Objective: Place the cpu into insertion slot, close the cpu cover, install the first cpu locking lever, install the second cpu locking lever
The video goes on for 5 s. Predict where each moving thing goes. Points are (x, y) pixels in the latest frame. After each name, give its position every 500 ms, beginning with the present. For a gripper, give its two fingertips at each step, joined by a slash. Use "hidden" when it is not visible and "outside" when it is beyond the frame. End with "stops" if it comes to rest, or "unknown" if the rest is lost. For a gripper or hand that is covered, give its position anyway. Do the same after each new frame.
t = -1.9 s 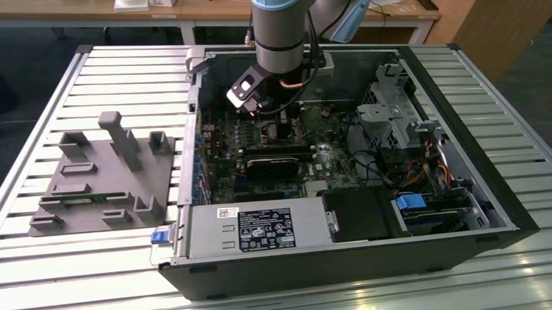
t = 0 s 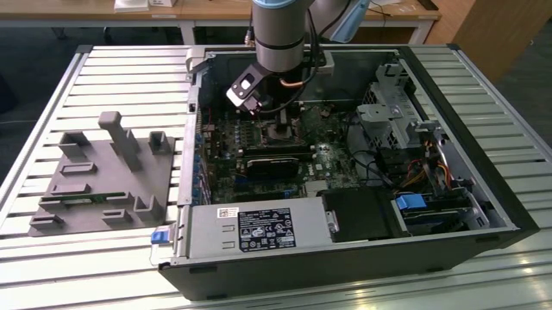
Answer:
gripper: (281, 134)/(281, 133) (281, 131)/(281, 130) (282, 126)/(282, 126) (282, 121)/(282, 121) (283, 117)/(283, 117) (283, 116)/(283, 116) (283, 116)/(283, 116) (283, 116)/(283, 116) (284, 116)/(284, 116) (290, 116)/(290, 115) (298, 115)/(298, 115)

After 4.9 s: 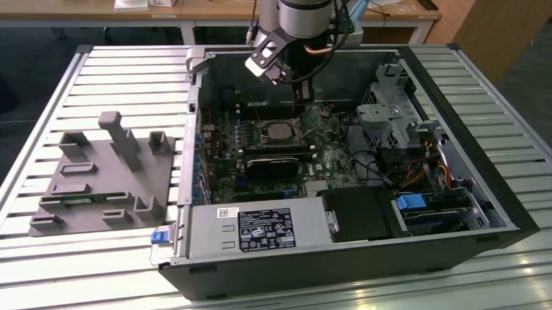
gripper: (297, 115)/(297, 115) (305, 115)/(305, 115) (314, 114)/(314, 114) (321, 114)/(321, 114) (326, 114)/(326, 113) (329, 114)/(329, 114) (329, 117)/(329, 116) (329, 119)/(329, 119) (328, 120)/(328, 119) (326, 120)/(326, 120) (320, 120)/(320, 120)

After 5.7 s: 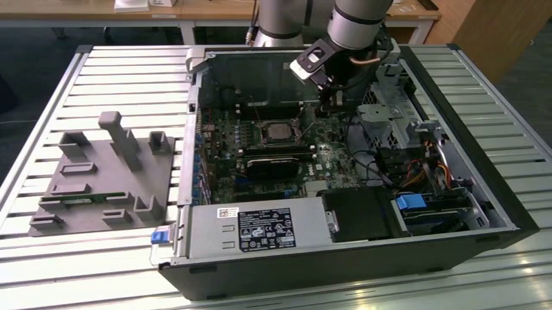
metal cpu locking lever: (307, 130) (303, 129) (299, 128) (297, 128) (296, 128) (295, 128) (293, 129) (290, 130) stops
gripper: (318, 120)/(318, 120) (311, 121)/(311, 121) (305, 121)/(305, 121) (300, 121)/(300, 121) (298, 122)/(298, 121) (296, 122)/(296, 122) (293, 122)/(293, 122) (290, 123)/(290, 122) (287, 125)/(287, 124) stops

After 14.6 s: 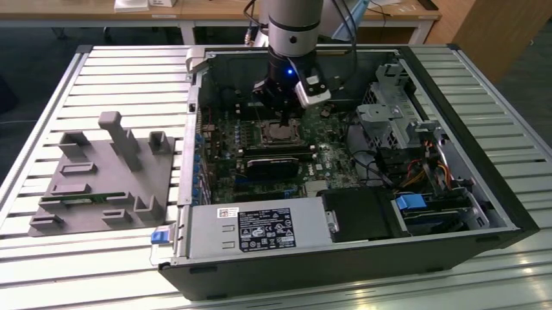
gripper: (284, 127)/(283, 127) (284, 126)/(283, 126) (284, 126)/(283, 126) (284, 126)/(283, 126) (282, 126)/(282, 126) (279, 126)/(278, 126) (272, 127)/(272, 127) (266, 127)/(266, 127) (261, 127)/(260, 127) (255, 128)/(255, 128) (253, 128)/(252, 128)

